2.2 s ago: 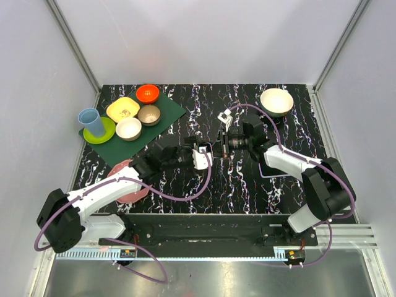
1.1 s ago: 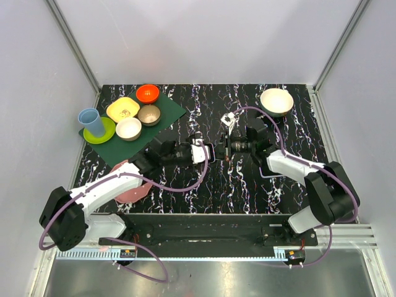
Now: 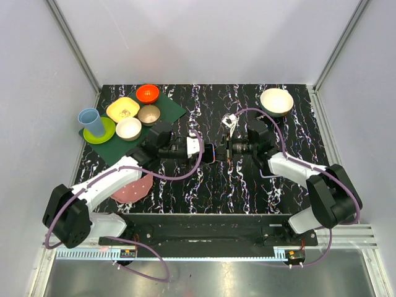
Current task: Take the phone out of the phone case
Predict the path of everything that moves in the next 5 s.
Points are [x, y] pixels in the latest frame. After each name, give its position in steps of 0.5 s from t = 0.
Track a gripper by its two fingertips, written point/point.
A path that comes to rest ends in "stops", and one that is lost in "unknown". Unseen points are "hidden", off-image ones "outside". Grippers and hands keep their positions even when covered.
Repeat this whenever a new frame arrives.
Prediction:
dark smartphone with thin metal rim: [199, 154] [198, 153] [198, 158] [197, 167] [193, 163] [188, 149] [188, 133] [190, 126] [194, 126] [197, 128] [197, 129]
black phone case: [202, 153] [201, 153] [200, 151] [199, 146] [212, 132] [236, 114] [244, 108] stops
robot's left gripper: [208, 146]/[209, 164] [209, 146]/[210, 164] [206, 145]/[207, 163] [207, 162]/[206, 181] [204, 153]/[207, 170] [200, 133]/[207, 147] [184, 118]/[197, 123] [187, 116]/[200, 116] [189, 120]/[202, 119] [191, 121]/[204, 120] [188, 121]/[206, 120]
robot's right gripper: [207, 157]/[207, 157] [207, 157]/[208, 157] [205, 154]/[205, 154] [206, 151]/[206, 151] [219, 134]/[219, 134] [241, 117]/[241, 117] [250, 114]/[250, 114] stops

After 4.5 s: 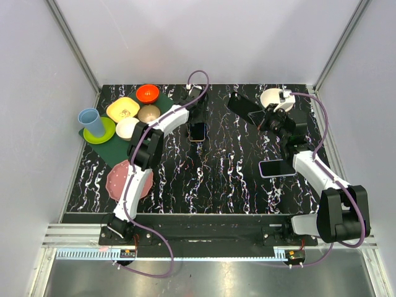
black phone case: [245, 108] [245, 108] [243, 110] [229, 123] [211, 139] [209, 145] [211, 143] [215, 130] [218, 122] [222, 121] [222, 121]
robot's left gripper: [191, 121]/[204, 120] [188, 121]/[206, 120] [189, 106]/[208, 108] [191, 94]/[202, 114] [205, 129]/[205, 151] [208, 137]/[208, 149] [209, 143]/[209, 145] [209, 128]/[210, 129] [212, 119]/[213, 119] [216, 119]/[217, 120] [217, 118]/[218, 119]
robot's right gripper: [251, 113]/[251, 113] [251, 113]/[251, 113] [250, 115]/[251, 115] [237, 124]/[237, 123] [219, 142]/[219, 142] [218, 145]/[218, 145] [217, 145]/[221, 138] [234, 121]/[240, 117] [233, 121]/[237, 119] [227, 128]/[230, 125] [227, 128]/[229, 126]

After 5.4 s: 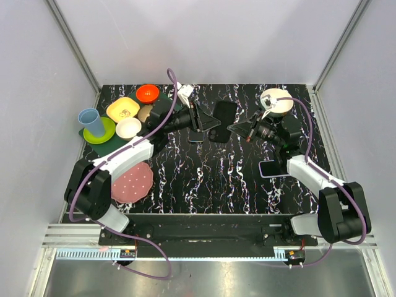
black phone case: [223, 122] [223, 117] [223, 117] [223, 127] [222, 129] [224, 129] stops
robot's left gripper: [216, 119]/[220, 120] [195, 109]/[206, 112] [157, 107]/[172, 112] [152, 118]/[168, 124] [152, 121]/[168, 126] [152, 121]/[168, 127] [153, 121]/[168, 127] [153, 121]/[168, 127] [153, 122]/[168, 128] [151, 122]/[167, 127] [142, 116]/[160, 125]
robot's right gripper: [228, 126]/[228, 126] [229, 122]/[229, 122] [230, 120]/[230, 120] [230, 131]/[230, 131] [230, 132]/[230, 132] [232, 131]/[232, 131] [232, 131]/[233, 131] [233, 130]/[237, 130] [233, 124]/[245, 123] [239, 133]/[253, 122] [253, 155]/[262, 137]

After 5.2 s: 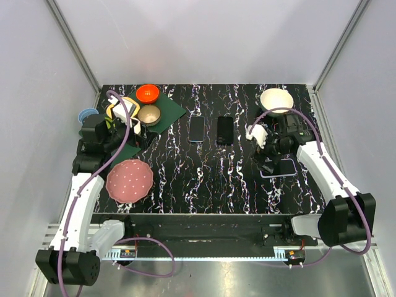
robot's left gripper: [138, 122]/[157, 132] [138, 129]/[156, 140] [141, 131]/[158, 141] stops
robot's right gripper: [259, 168]/[266, 149] [267, 176]/[272, 157] [277, 172]/[280, 152] [282, 173]/[283, 154] [282, 176]/[281, 158] [280, 177]/[280, 159] [280, 176]/[279, 161] [274, 176]/[275, 163] [276, 170]/[276, 152] [278, 175]/[277, 158] [279, 176]/[277, 159]

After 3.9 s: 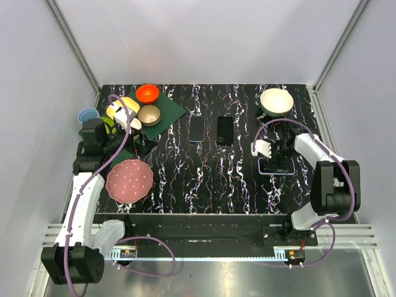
phone in lilac case: [276, 166] [276, 167] [276, 167] [276, 167] [275, 167] [270, 166] [255, 165] [244, 162] [236, 160] [233, 152] [228, 142]
robot's left gripper: [140, 132]/[157, 142] [141, 133]/[157, 143] [141, 133]/[157, 143] [141, 134]/[157, 143] [141, 134]/[157, 143] [141, 134]/[157, 143] [141, 134]/[157, 143] [139, 129]/[155, 139] [152, 128]/[167, 140] [174, 124]/[187, 135] [194, 125]/[205, 134]
robot's right gripper: [276, 172]/[276, 155] [278, 175]/[277, 158] [279, 176]/[277, 159] [279, 175]/[277, 160] [278, 175]/[277, 160] [272, 175]/[272, 159] [256, 173]/[256, 157] [246, 171]/[246, 154] [238, 168]/[238, 150] [233, 161]/[235, 143] [226, 149]/[232, 131]

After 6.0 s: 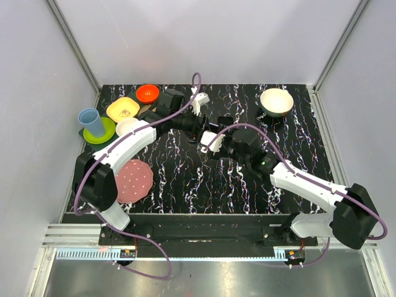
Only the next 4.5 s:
phone in lilac case: [223, 135] [222, 135] [222, 135] [222, 135] [222, 135] [210, 133] [195, 129] [188, 129] [189, 133] [190, 136]
robot's left gripper: [207, 134]/[215, 141] [210, 136]/[216, 142] [210, 137]/[216, 141] [212, 138]/[214, 140] [213, 138]/[214, 139] [202, 133]/[203, 134] [183, 131]/[184, 132] [183, 134]/[184, 136] [183, 137]/[183, 139] [185, 139]/[185, 141]
robot's right gripper: [216, 144]/[223, 127] [215, 144]/[223, 127] [215, 144]/[222, 127] [215, 144]/[222, 127] [215, 144]/[223, 127] [217, 148]/[226, 125] [225, 148]/[236, 124] [220, 141]/[231, 118] [218, 132]/[230, 110] [215, 132]/[225, 114]

